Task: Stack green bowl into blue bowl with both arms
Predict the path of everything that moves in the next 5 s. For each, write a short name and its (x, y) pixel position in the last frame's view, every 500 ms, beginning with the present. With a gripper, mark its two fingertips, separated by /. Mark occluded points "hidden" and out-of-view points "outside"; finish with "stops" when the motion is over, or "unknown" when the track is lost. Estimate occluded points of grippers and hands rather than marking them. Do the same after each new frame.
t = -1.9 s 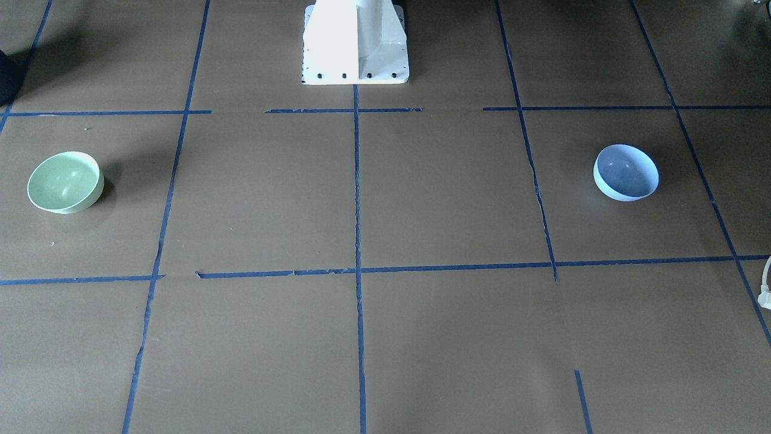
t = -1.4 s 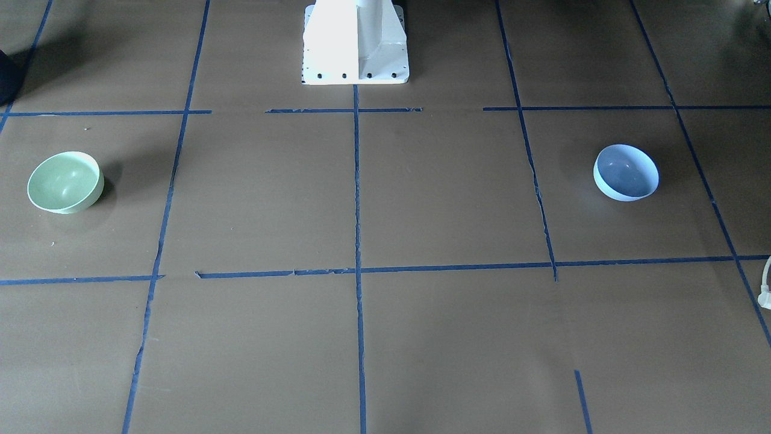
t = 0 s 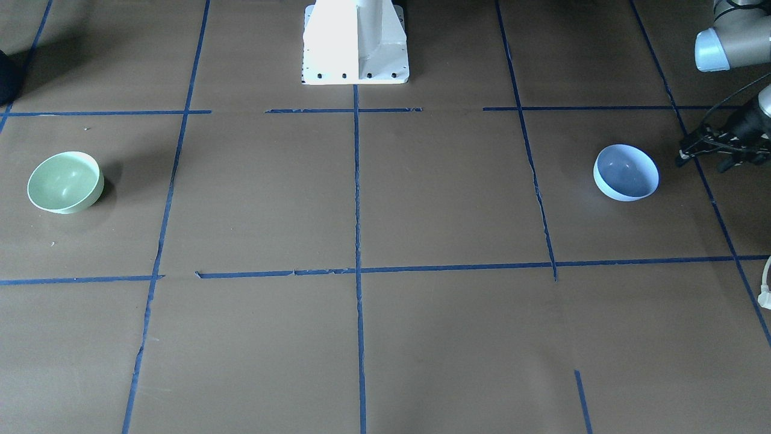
blue bowl: (625, 172) (609, 179) (594, 186) (578, 193) (468, 187) (356, 182) stops
right gripper: (678, 165)/(684, 153) (653, 174)/(659, 164) (628, 183)/(634, 175) (603, 191)/(608, 186) (493, 183)/(498, 181) (382, 175)/(388, 176) (386, 171)/(392, 172) (428, 173)/(429, 166) (514, 171)/(512, 159) (721, 159)/(725, 147) outside

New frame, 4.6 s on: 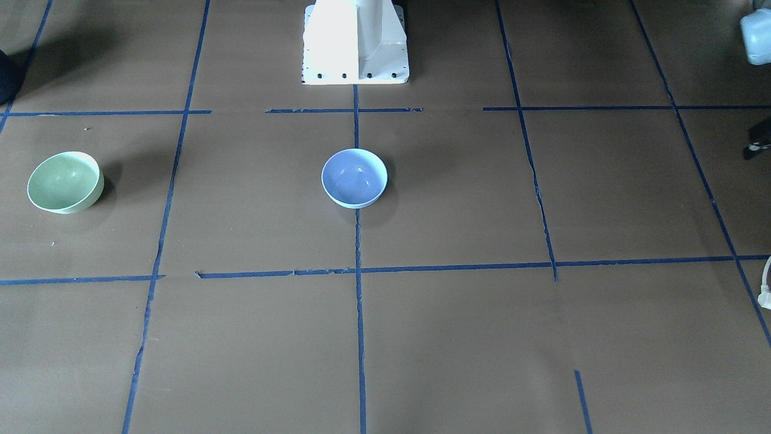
green bowl: (65, 182) (65, 182) (65, 182) (67, 182) (82, 185) (176, 200) (268, 184) (352, 169) stops
left gripper: outside outside (47, 183)/(18, 189) (47, 185)/(26, 190) (58, 189)/(51, 192) (150, 200)/(144, 203) (243, 180)/(237, 184) (326, 162)/(320, 167) (317, 171)/(311, 178) (308, 181)/(301, 190) (300, 189)/(293, 200)

